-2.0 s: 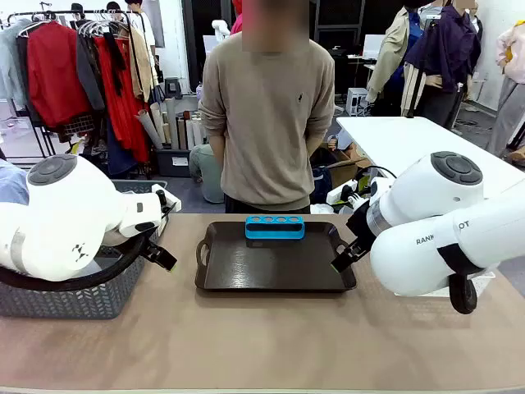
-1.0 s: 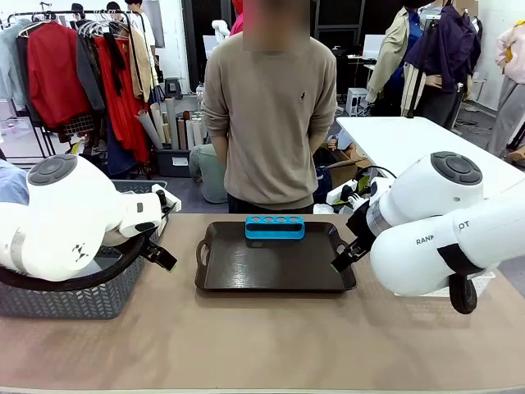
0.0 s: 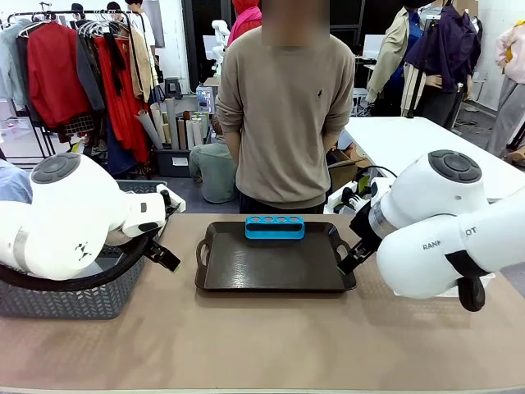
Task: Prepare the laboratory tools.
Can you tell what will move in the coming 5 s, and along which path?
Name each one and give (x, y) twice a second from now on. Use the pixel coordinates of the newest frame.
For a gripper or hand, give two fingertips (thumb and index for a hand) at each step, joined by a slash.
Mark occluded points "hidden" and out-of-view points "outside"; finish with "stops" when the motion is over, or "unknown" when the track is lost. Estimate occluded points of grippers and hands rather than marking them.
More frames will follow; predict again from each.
hand on the right: outside outside outside outside outside outside outside (326, 220)/(330, 230) (327, 220)/(331, 230) (331, 219)/(336, 229) (344, 214)/(352, 223)
robot's left gripper: (175, 270)/(150, 252) (186, 246)/(163, 230) (185, 240)/(162, 225) (186, 240)/(164, 224) (186, 208)/(168, 197) (153, 152)/(139, 139) (150, 147)/(137, 133) (144, 149)/(134, 133) (123, 132)/(119, 117) (121, 119)/(116, 105) (119, 115)/(113, 101)
robot's right gripper: (359, 243)/(335, 264) (375, 241)/(351, 267) (377, 244)/(352, 271) (369, 242)/(344, 266) (342, 211)/(319, 229) (374, 156)/(352, 175) (399, 136)/(377, 151) (397, 132)/(377, 144) (402, 104)/(393, 114) (411, 100)/(405, 110) (416, 98)/(409, 108)

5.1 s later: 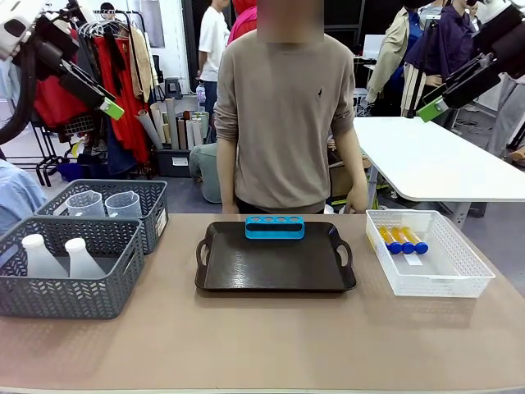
blue-capped test tube with yellow liquid: (414, 240) (414, 240) (414, 240) (416, 239) (411, 221) (347, 158) (284, 92) (278, 24) hidden hidden hidden
hand on the right: (347, 213)/(355, 222) (386, 199)/(402, 206) (416, 236)/(432, 245) (416, 240)/(429, 247) (412, 218)/(425, 224) (349, 146)/(359, 149) (287, 89)/(286, 80) outside outside outside outside
robot's left gripper: (119, 115)/(113, 102) (120, 116)/(114, 102) (120, 116)/(114, 102) (108, 121)/(99, 107) (110, 131)/(97, 118) (109, 136)/(93, 122) (115, 177)/(91, 165) (119, 190)/(90, 183) (125, 189)/(96, 183) (125, 201)/(98, 196) (126, 209)/(99, 205)

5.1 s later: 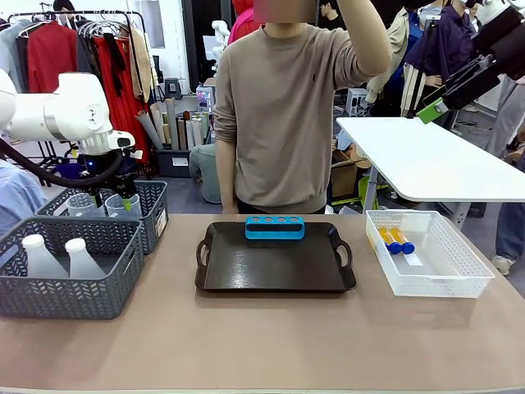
blue-capped test tube with yellow liquid: hidden (290, 47) (292, 108) (294, 169) (295, 218) stops
blue-capped test tube with yellow liquid: (402, 240) (402, 240) (402, 240) (402, 240) (402, 240) (402, 240) (402, 240) (395, 227) (355, 162) (305, 70) (276, 16)
clear plastic measuring cup: (123, 213) (123, 214) (123, 212) (122, 210) (122, 201) (122, 167) (122, 132) (123, 101) (124, 94) (138, 68) (152, 43)
hand on the right: outside (294, 29)/(292, 18) (296, 89)/(292, 81) (299, 150)/(293, 144) (308, 199)/(303, 195) (345, 198)/(351, 199) (380, 213)/(393, 217) (395, 227)/(409, 232) (354, 149)/(368, 150) (310, 57)/(311, 56) (284, 2)/(276, 0)
robot's left gripper: (127, 211)/(101, 207) (133, 219)/(106, 216) (130, 225)/(107, 222) (120, 225)/(111, 224) (115, 217)/(110, 216) (110, 185)/(105, 184) (103, 139)/(99, 137) (97, 99)/(94, 97) (98, 98)/(95, 96) (105, 85)/(103, 83) (121, 37)/(120, 34)

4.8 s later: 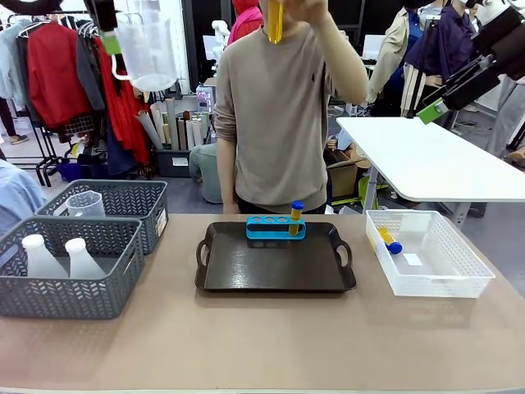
blue-capped test tube with yellow liquid: (276, 16) hidden hidden (279, 48) (280, 133) (282, 203) (283, 214) (283, 218) stops
clear plastic measuring cup: (147, 52) (161, 30) (169, 47) (186, 77) (198, 90) (206, 101) (198, 98) (204, 110) (244, 158) (279, 191) (287, 205)
hand on the left: (238, 221)/(233, 231) (236, 221)/(231, 231) (237, 221)/(232, 231) (239, 221)/(234, 230) (241, 220)/(236, 230) (241, 220)/(236, 230) (234, 221)/(229, 231) (227, 222)/(222, 232) (224, 222)/(219, 232) (232, 220)/(227, 230) (238, 217)/(233, 227)
hand on the right: (284, 2)/(276, 0) outside outside outside outside (288, 186)/(284, 187) (295, 180)/(311, 192) (313, 188)/(332, 197) (323, 200)/(335, 206) (366, 205)/(377, 212) (384, 232)/(397, 239)
robot's left gripper: (115, 52)/(113, 50) (125, 29)/(124, 27) (125, 37)/(125, 35) (159, 85)/(160, 83) (190, 114)/(191, 112) (169, 95)/(170, 93) (161, 95)/(162, 93) (162, 96)/(163, 95) (211, 150)/(213, 149) (256, 189)/(257, 187) (265, 203)/(266, 200)

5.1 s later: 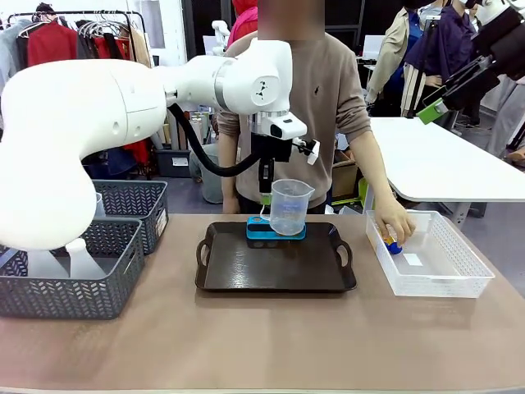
blue-capped test tube with yellow liquid: (390, 240) (396, 231) (392, 209) (348, 138) (303, 66) hidden hidden hidden hidden hidden (270, 199)
clear plastic measuring cup: (288, 207) (296, 217) (303, 227) (305, 234) (306, 242) stops
hand on the right: (386, 238)/(399, 245) (391, 227)/(404, 231) (387, 203)/(398, 203) (347, 127)/(351, 123) (307, 51)/(303, 43) outside outside outside outside outside (276, 184)/(267, 181)
robot's left gripper: (266, 205)/(267, 202) (267, 205)/(268, 202) (283, 227)/(283, 224) (284, 242)/(285, 239) (287, 240)/(288, 232) (286, 230)/(289, 212) (272, 211)/(274, 191) (234, 184)/(226, 163) (179, 175)/(148, 159) (139, 190)/(103, 177) (140, 192)/(104, 178)

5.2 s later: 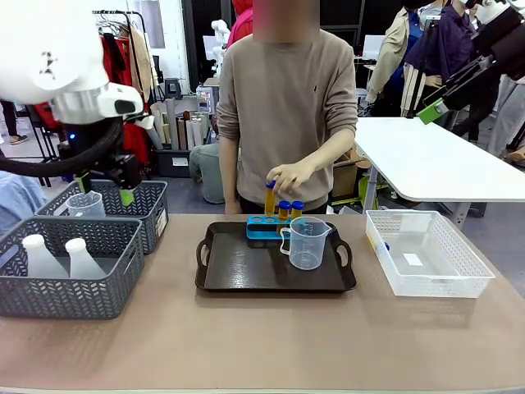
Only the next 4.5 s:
blue-capped test tube with yellow liquid: (270, 199) (270, 218) stops
blue-capped test tube with yellow liquid: (378, 240) (378, 240) (378, 240) (378, 240) (378, 240) (379, 240) (390, 225) (378, 201) (317, 159) (286, 80)
white plastic conical flask: (86, 269) (86, 269) (86, 269) (86, 269) (86, 269) (87, 267) (85, 254) (78, 212) (73, 157) (80, 107)
hand on the left: (241, 220)/(236, 230) (238, 221)/(233, 231) (231, 222)/(226, 232) (228, 222)/(223, 232) (233, 220)/(228, 230) (239, 216)/(234, 226) (240, 216)/(235, 226) (240, 218)/(235, 228) stops
hand on the right: (276, 184)/(267, 181) (275, 203)/(267, 204) (304, 195)/(308, 198) (327, 187)/(339, 194) (354, 203)/(367, 210) (381, 236)/(393, 243) (388, 225)/(399, 231) (374, 194)/(384, 197) (317, 146)/(324, 152) (291, 65)/(286, 55)
robot's left gripper: (126, 202)/(90, 191) (95, 235)/(57, 229) (95, 249)/(56, 248) (97, 255)/(59, 255) (90, 257)/(70, 256) (87, 254)/(71, 254) (86, 249)/(70, 248) (80, 198)/(61, 197) (74, 135)/(54, 132) (81, 83)/(61, 79)

